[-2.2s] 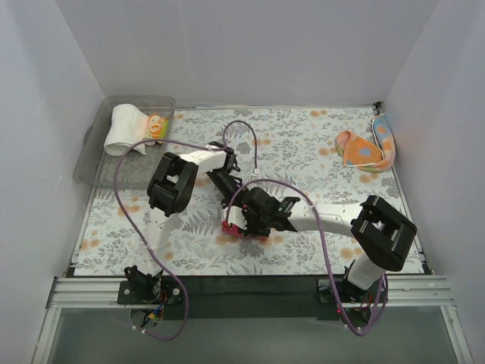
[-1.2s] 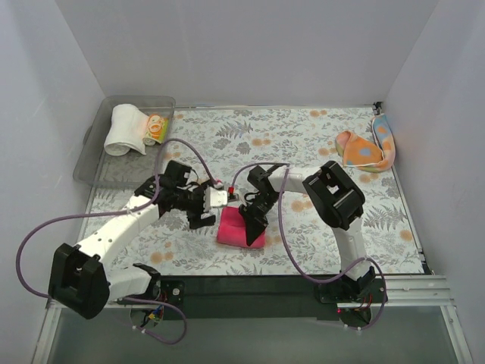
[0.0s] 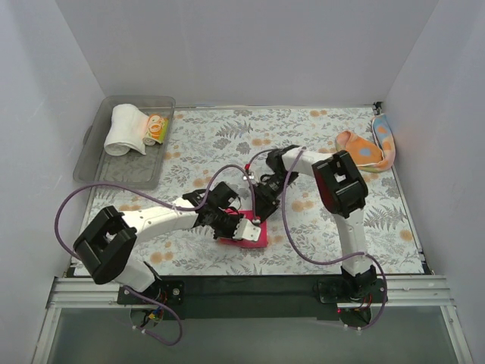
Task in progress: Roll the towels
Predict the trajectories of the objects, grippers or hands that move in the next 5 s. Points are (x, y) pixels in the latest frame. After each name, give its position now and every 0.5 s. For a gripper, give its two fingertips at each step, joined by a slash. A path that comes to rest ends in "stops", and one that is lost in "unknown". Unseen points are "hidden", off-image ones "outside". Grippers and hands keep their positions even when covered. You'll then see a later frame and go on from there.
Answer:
pink towel: (243, 229) (244, 227) (244, 225) (243, 224) (242, 223) (241, 221) (242, 224) (242, 225) (243, 224) (240, 213) (210, 177)
robot's left gripper: (238, 237)/(236, 241) (237, 230)/(236, 233) (236, 227)/(236, 228) (235, 226)/(235, 227) (219, 193)/(220, 201) (220, 201)/(219, 225) (242, 210)/(235, 234) (245, 219)/(240, 231) (245, 221)/(241, 233) (243, 216)/(244, 224) (220, 178)/(224, 183)
robot's right gripper: (255, 223)/(259, 222) (277, 197)/(282, 187) (258, 226)/(258, 205) (251, 228)/(251, 226) (251, 228)/(251, 226) (249, 225)/(249, 224) (249, 227)/(249, 227) (250, 228)/(250, 228) (273, 198)/(279, 196) (285, 199)/(291, 195) (287, 197)/(294, 194)

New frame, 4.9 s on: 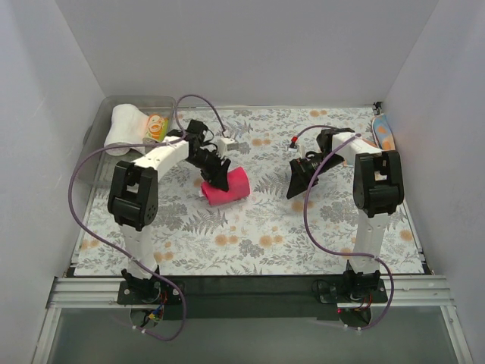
pink towel: (226, 187) (147, 139) (144, 151) (143, 161) (145, 161) stops
orange and striped polka-dot towel: (368, 147) (368, 147) (368, 147) (368, 147) (368, 147) (368, 147) (367, 148) (363, 152) (340, 166) (292, 193) (293, 193)
robot's left gripper: (224, 184)/(228, 189) (144, 139)/(152, 141) (126, 156)/(136, 157) (136, 162)/(146, 163) (145, 164)/(156, 164) (132, 159)/(155, 159) (123, 117)/(151, 124) (136, 106)/(163, 120) (141, 110)/(167, 125) (173, 128)/(192, 146) (248, 207)/(246, 216)
robot's right gripper: (287, 197)/(294, 194) (287, 197)/(295, 195) (287, 196)/(295, 194) (287, 197)/(295, 194) (288, 197)/(296, 194) (293, 193)/(303, 189) (334, 159)/(354, 152) (344, 157)/(361, 152) (320, 177)/(321, 177) (275, 169)/(283, 161) (324, 175)/(330, 172)

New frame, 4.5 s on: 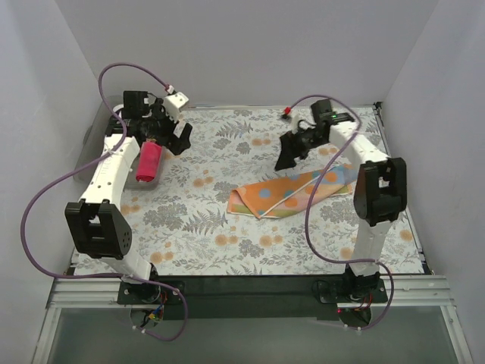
orange and striped polka-dot towel: (292, 193) (293, 193) (293, 193) (289, 195) (268, 201) (261, 199) (262, 195) (266, 177) (274, 161) (273, 192) (270, 187)
robot's left gripper: (173, 128)/(192, 146) (248, 207)/(246, 216) (261, 214)/(258, 223) (257, 217)/(256, 220) (218, 188)/(219, 190) (211, 178)/(212, 180) (212, 177)/(213, 179) (206, 136)/(207, 138) (198, 149)/(199, 151) (195, 156)/(196, 158) (202, 165)/(203, 166)
robot's right gripper: (275, 169)/(284, 160) (324, 175)/(330, 172) (319, 192)/(325, 190) (318, 196)/(323, 195) (314, 187)/(324, 182) (340, 184)/(353, 176) (334, 189)/(338, 186) (344, 151)/(345, 151) (352, 152)/(354, 151) (356, 162)/(358, 161) (330, 157)/(331, 156)

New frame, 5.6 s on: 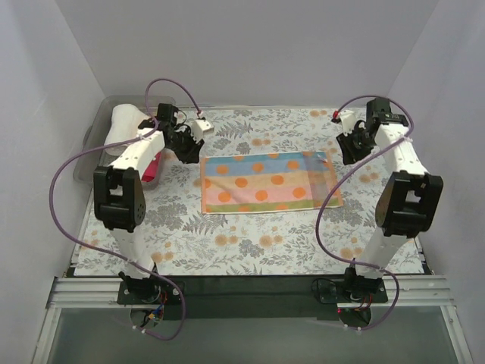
orange and striped polka-dot towel: (270, 183) (270, 183) (270, 183) (270, 183) (268, 185) (264, 190) (263, 194) stops
robot's left gripper: (198, 159)/(200, 162) (208, 212)/(209, 214) (208, 209)/(209, 211) (203, 210)/(204, 212) (203, 210)/(204, 212) (198, 212)/(199, 214) (194, 215)/(195, 219) (192, 150)/(206, 170) (187, 147)/(202, 160) (189, 149)/(202, 161) (194, 160)/(202, 166)
robot's right gripper: (343, 164)/(349, 160) (336, 203)/(338, 202) (334, 207)/(335, 207) (340, 209)/(341, 209) (332, 198)/(333, 197) (335, 211)/(336, 210) (328, 222)/(332, 218) (327, 160)/(336, 154) (325, 166)/(332, 163) (324, 167)/(326, 166) (323, 167)/(324, 167)

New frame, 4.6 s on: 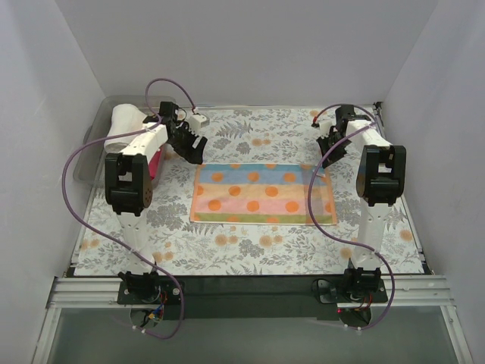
orange and striped polka-dot towel: (263, 194) (263, 194) (263, 194) (263, 194) (263, 194) (262, 196) (263, 194) (264, 193) (264, 191) (263, 199) (261, 207)
robot's left gripper: (191, 154)/(202, 163) (195, 160)/(202, 165) (197, 161)/(201, 165) (202, 163)/(204, 165) (200, 162)/(204, 167) (195, 165)/(199, 169) (195, 169)/(197, 172) (196, 166)/(198, 167) (196, 160)/(198, 162) (190, 187)/(190, 189) (188, 210)/(189, 212)
robot's right gripper: (324, 167)/(325, 166) (323, 168)/(324, 167) (323, 168)/(324, 168) (323, 168)/(324, 168) (323, 168)/(324, 168) (323, 168)/(324, 168) (323, 169)/(324, 169) (324, 169)/(325, 168) (331, 160)/(332, 159) (334, 190)/(335, 189) (331, 210)/(332, 209)

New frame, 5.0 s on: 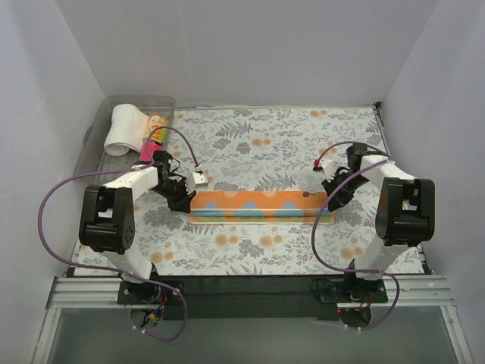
orange and striped polka-dot towel: (261, 207) (261, 207) (261, 207) (260, 209) (259, 210) (259, 210) (257, 204) (255, 196) (255, 197) (253, 196) (251, 195)
robot's left gripper: (188, 210)/(189, 212) (188, 203)/(189, 205) (187, 207)/(187, 209) (187, 211)/(188, 214) (183, 199)/(185, 206) (189, 207)/(191, 210) (192, 187)/(194, 189) (202, 150)/(206, 154) (217, 174)/(219, 175) (222, 164)/(223, 165) (232, 154)/(236, 159)
robot's right gripper: (331, 210)/(332, 209) (331, 203)/(332, 202) (332, 209)/(333, 208) (331, 214)/(333, 212) (334, 199)/(339, 192) (328, 215)/(331, 211) (329, 220)/(331, 218) (302, 223)/(303, 219) (303, 214)/(303, 213) (288, 235)/(288, 234) (259, 249)/(259, 245)

